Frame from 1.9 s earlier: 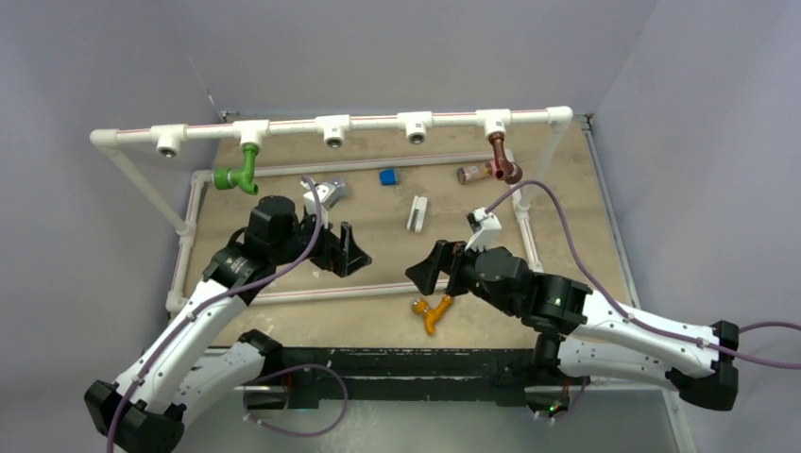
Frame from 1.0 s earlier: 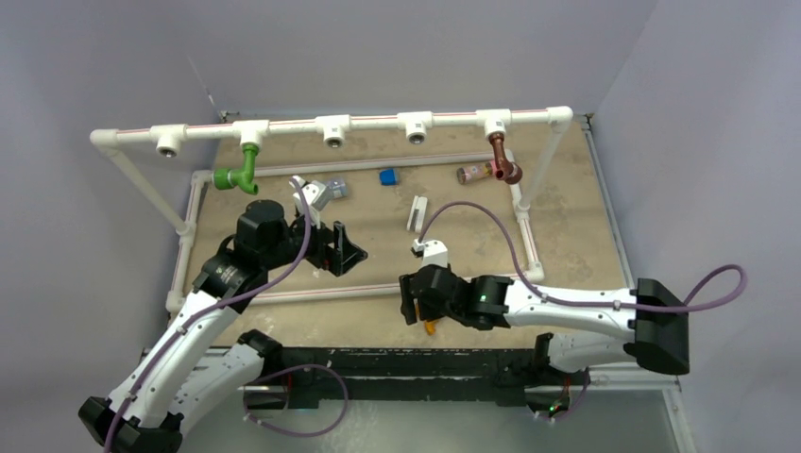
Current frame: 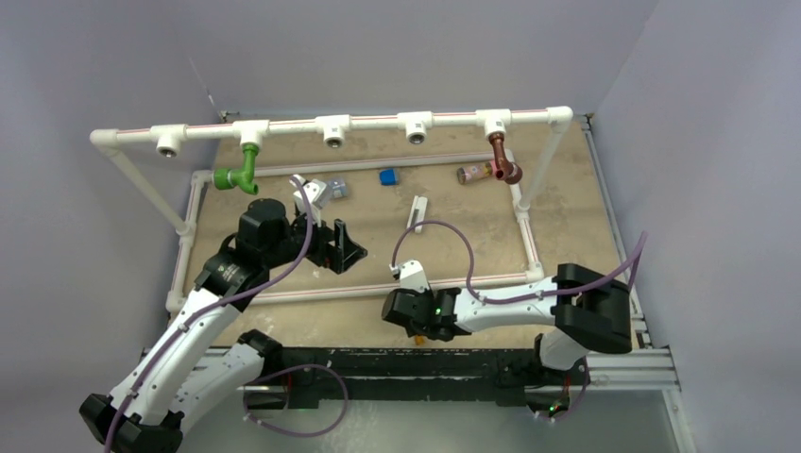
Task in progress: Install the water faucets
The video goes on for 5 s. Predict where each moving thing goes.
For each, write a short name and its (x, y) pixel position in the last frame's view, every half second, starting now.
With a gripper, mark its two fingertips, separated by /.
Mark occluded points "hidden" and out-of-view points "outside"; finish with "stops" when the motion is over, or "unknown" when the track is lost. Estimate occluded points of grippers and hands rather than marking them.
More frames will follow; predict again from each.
orange faucet: (422, 322) (402, 318) (393, 314) (384, 328) (375, 344) (366, 350) (361, 348) (359, 348) (361, 346) (368, 337) (380, 312)
robot's left gripper: (339, 232)/(365, 247) (341, 238)/(367, 250) (351, 253)/(372, 263) (366, 283)/(372, 294) (365, 305)/(360, 315) (361, 314)/(351, 325) (359, 318)/(351, 326) (358, 322)/(355, 325) (358, 322)/(355, 325) (366, 312)/(364, 314) (375, 288)/(375, 288)
robot's right gripper: (412, 320)/(424, 314) (390, 313)/(403, 306) (379, 316)/(386, 303) (381, 358)/(376, 338) (374, 373)/(364, 354) (367, 372)/(357, 353) (361, 369)/(351, 350) (354, 367)/(345, 348) (356, 364)/(347, 342) (372, 357)/(365, 312) (386, 328)/(392, 282)

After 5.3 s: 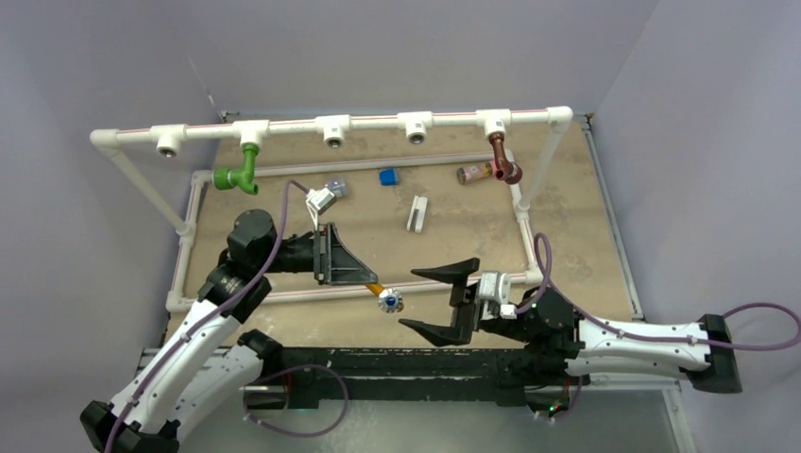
orange faucet: (387, 297) (387, 282) (386, 273) (386, 271) (386, 270) (399, 260) (411, 245) (401, 218) (406, 172) (426, 148) (454, 135)
robot's left gripper: (376, 275)/(376, 274) (371, 257)/(370, 255) (371, 254)/(369, 251) (372, 252)/(369, 249) (373, 252)/(370, 249) (377, 254)/(371, 245) (372, 213)/(373, 216) (312, 136)/(337, 143) (266, 117)/(301, 116) (259, 119)/(296, 117) (273, 128)/(308, 129)
robot's right gripper: (398, 317)/(410, 272) (385, 303)/(401, 260) (381, 289)/(395, 257) (380, 286)/(390, 262) (386, 273)/(388, 269) (390, 273)/(394, 266) (416, 250)/(421, 243) (400, 231)/(405, 226) (396, 177)/(402, 174) (429, 158)/(435, 156) (459, 148)/(465, 146)

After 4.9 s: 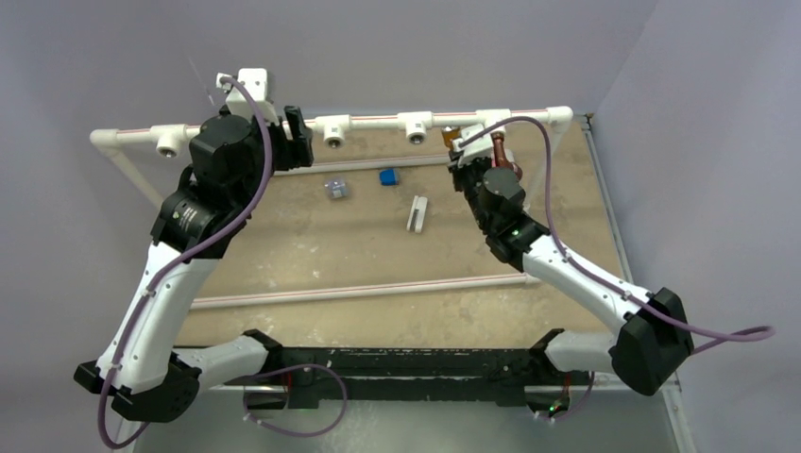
orange faucet: (452, 136) (471, 127) (479, 130) (444, 165) (419, 186) (413, 166) (409, 153) (409, 153) (409, 151) (409, 147) (397, 149)
white pipe frame: (344, 199) (365, 192) (387, 184) stops
brown faucet: (504, 160) (527, 147) (552, 131) stops
robot's left gripper: (270, 126)/(306, 126) (274, 131)/(310, 132) (278, 123)/(314, 123) (275, 90)/(311, 88) (264, 82)/(297, 77) (262, 80)/(295, 74) (266, 67)/(299, 62) (268, 61)/(303, 58) (274, 59)/(309, 59) (273, 66)/(308, 65) (272, 70)/(308, 69)
robot's right gripper: (454, 150)/(460, 148) (480, 131)/(486, 129) (485, 137)/(491, 136) (439, 184)/(444, 181) (422, 198)/(427, 194) (416, 174)/(422, 171) (407, 165)/(414, 162) (408, 164)/(415, 162) (410, 167)/(417, 165) (409, 161)/(416, 159) (399, 157)/(406, 155)

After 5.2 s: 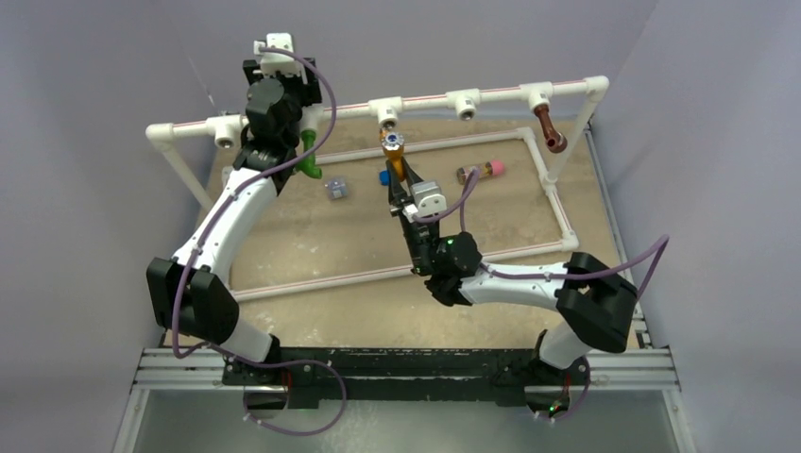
robot's right gripper: (392, 158)/(400, 156) (391, 158)/(398, 155) (397, 153)/(405, 151) (391, 152)/(398, 150) (391, 150)/(398, 150) (394, 150)/(398, 152) (391, 148)/(392, 151) (392, 147)/(390, 151) (390, 144)/(385, 151) (388, 140)/(378, 157) (396, 161)/(396, 172)

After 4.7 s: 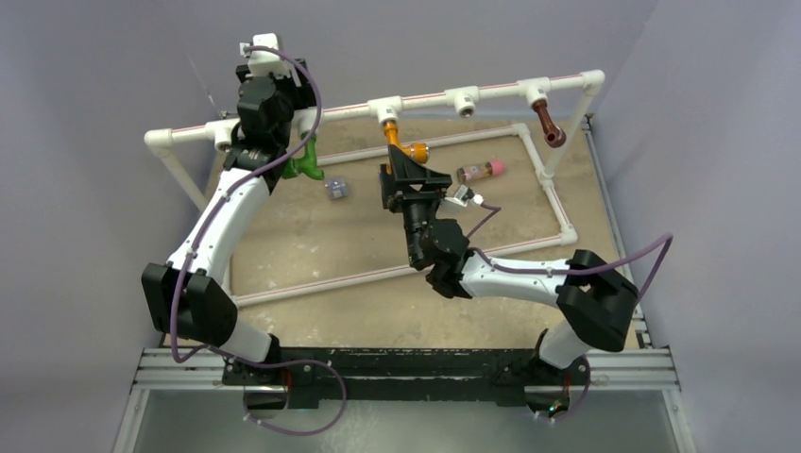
robot's right gripper: (392, 146)/(385, 163) (395, 181)/(402, 184) (400, 211)/(431, 190) (409, 196)/(437, 173) (396, 176)/(410, 161) (384, 158)/(395, 139) (392, 153)/(398, 141) (392, 147)/(398, 141) (389, 146)/(400, 143) (388, 143)/(399, 146) (396, 138)/(401, 146)

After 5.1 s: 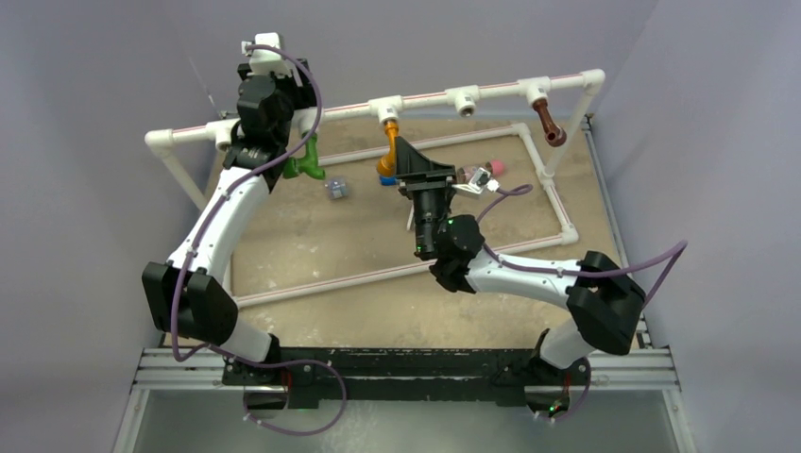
robot's right gripper: (397, 138)/(402, 145) (400, 137)/(417, 146) (388, 145)/(419, 146) (385, 150)/(395, 150) (380, 148)/(390, 152) (380, 140)/(378, 146) (377, 147)/(370, 158) (384, 180)/(389, 187) (396, 204)/(426, 186) (401, 189)/(433, 155) (380, 183)/(401, 154)

